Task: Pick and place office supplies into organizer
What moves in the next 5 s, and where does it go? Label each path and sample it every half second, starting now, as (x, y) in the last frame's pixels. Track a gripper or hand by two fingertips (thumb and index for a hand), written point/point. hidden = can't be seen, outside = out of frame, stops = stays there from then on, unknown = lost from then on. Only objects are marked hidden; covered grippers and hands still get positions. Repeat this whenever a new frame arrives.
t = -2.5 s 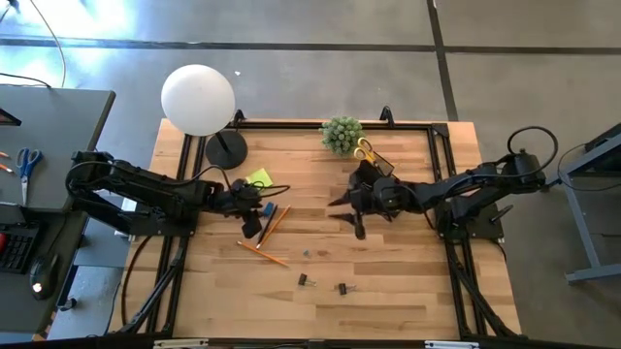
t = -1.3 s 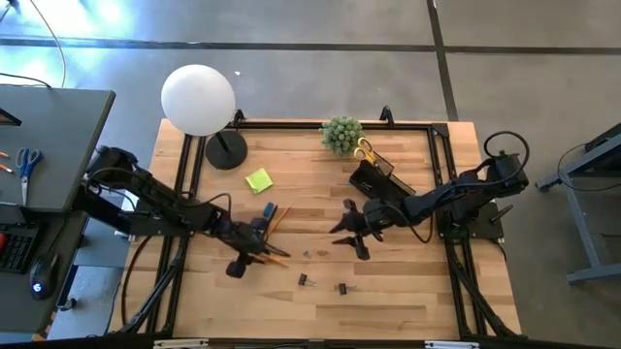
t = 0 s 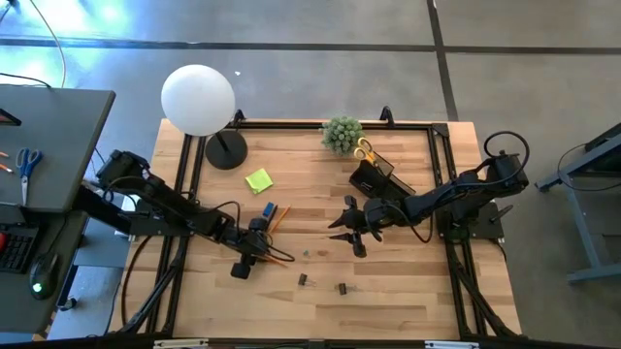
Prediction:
orange pencil: (263, 255) (263, 255) (263, 252) hidden hidden (288, 246) (284, 239) (280, 236) stops
robot's left gripper: (269, 253)/(266, 261) (272, 254)/(270, 259) (273, 256)/(273, 258) (281, 251)/(281, 252) (289, 247)/(289, 247) (272, 231)/(272, 231) (265, 225)/(265, 226) (262, 227)/(262, 227) (265, 231)/(265, 231) stops
robot's right gripper: (329, 238)/(328, 229) (329, 236)/(328, 227) (329, 233)/(328, 224) (326, 221)/(327, 213) (324, 217)/(324, 210) (315, 212)/(316, 205) (286, 232)/(287, 224) (277, 238)/(279, 227) (277, 239)/(279, 230) stops

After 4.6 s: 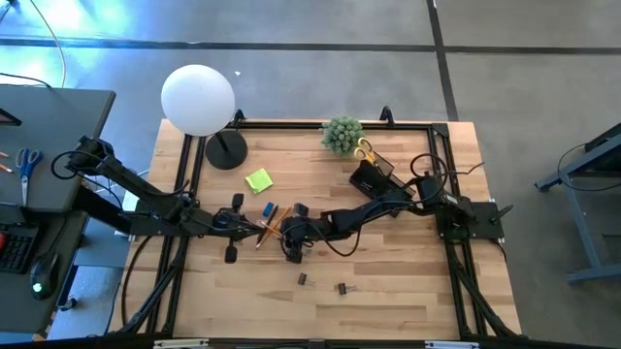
orange pencil: (279, 235) (279, 234) (278, 234) (278, 234) (278, 234) hidden hidden hidden (377, 155) stops
robot's right gripper: (277, 239)/(279, 231) (279, 239)/(281, 232) (280, 239)/(281, 232) (277, 237)/(279, 230) (275, 239)/(276, 232) (276, 235)/(276, 233) (284, 207)/(284, 206) (345, 169)/(345, 168) (372, 148)/(373, 147) (370, 142)/(371, 141) (363, 143)/(364, 143)

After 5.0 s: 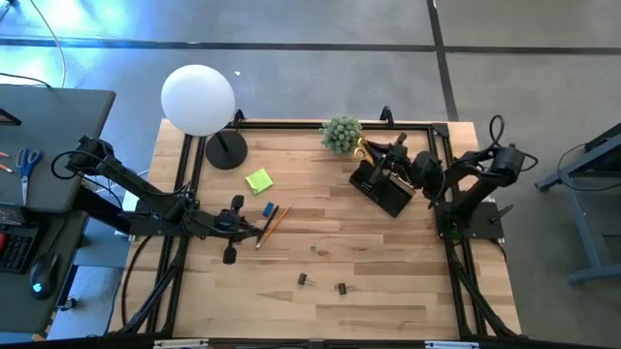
hand on the left: outside outside outside outside outside outside outside outside outside (475, 93)/(474, 105) (486, 39)/(481, 46)
robot's left gripper: (264, 234)/(264, 234) (264, 234)/(263, 234) (263, 234)/(263, 234) (263, 233)/(263, 233) (263, 230)/(263, 230) (263, 229)/(263, 229) (263, 228)/(263, 228) (263, 228)/(263, 228) (263, 226)/(263, 226) (263, 226)/(263, 226) (264, 219)/(264, 219)
robot's right gripper: (363, 143)/(364, 143) (365, 149)/(367, 147) (365, 149)/(368, 145) (358, 160)/(361, 154) (356, 171)/(358, 165) (321, 195)/(321, 187) (312, 207)/(312, 200) (318, 232)/(317, 225) (335, 257)/(332, 250) (346, 286)/(342, 269) (345, 302)/(343, 284)

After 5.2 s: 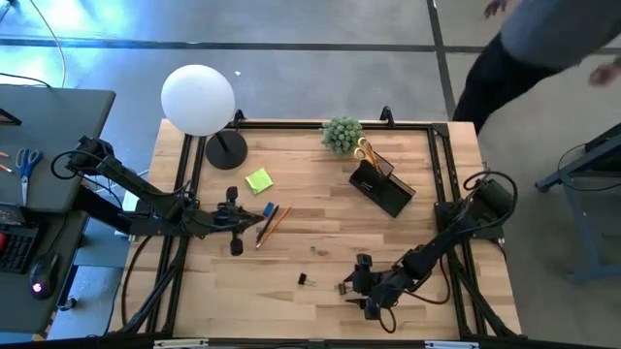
black binder clip: (344, 289) (344, 289) (344, 289) (343, 284) (348, 246) (357, 191) (360, 179) (363, 179) (364, 180) hidden hidden
robot's right gripper: (345, 301)/(343, 283) (343, 301)/(341, 283) (342, 297)/(340, 282) (341, 295)/(340, 285) (344, 249)/(346, 240) (358, 196)/(361, 188) (360, 180)/(364, 172) (363, 175)/(367, 167) (362, 176)/(368, 166) (349, 191)/(353, 181) (319, 235)/(319, 224)

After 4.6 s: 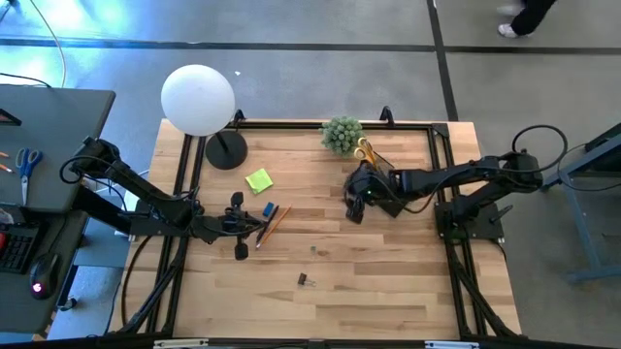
robot's right gripper: (340, 200)/(343, 190) (317, 242)/(316, 231) (311, 250)/(311, 242) (314, 252)/(313, 245) (313, 251)/(313, 245) (310, 255)/(310, 248) (311, 253)/(311, 249) (314, 245)/(314, 244) (313, 252)/(313, 243) stops

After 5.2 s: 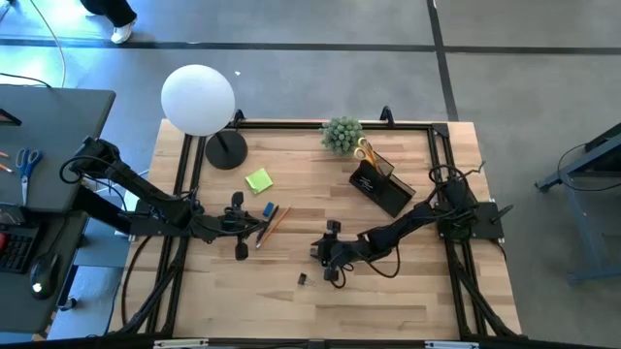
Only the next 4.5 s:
small teal binder clip: (313, 251) (321, 249) (330, 246) stops
robot's right gripper: (312, 255)/(312, 246) (321, 253)/(321, 243) (339, 246)/(340, 237) (328, 249)/(331, 241) (328, 247)/(333, 240) (329, 246)/(333, 238) (330, 244)/(332, 240) (330, 242)/(331, 239) (332, 240)/(334, 237) (332, 250)/(335, 242)

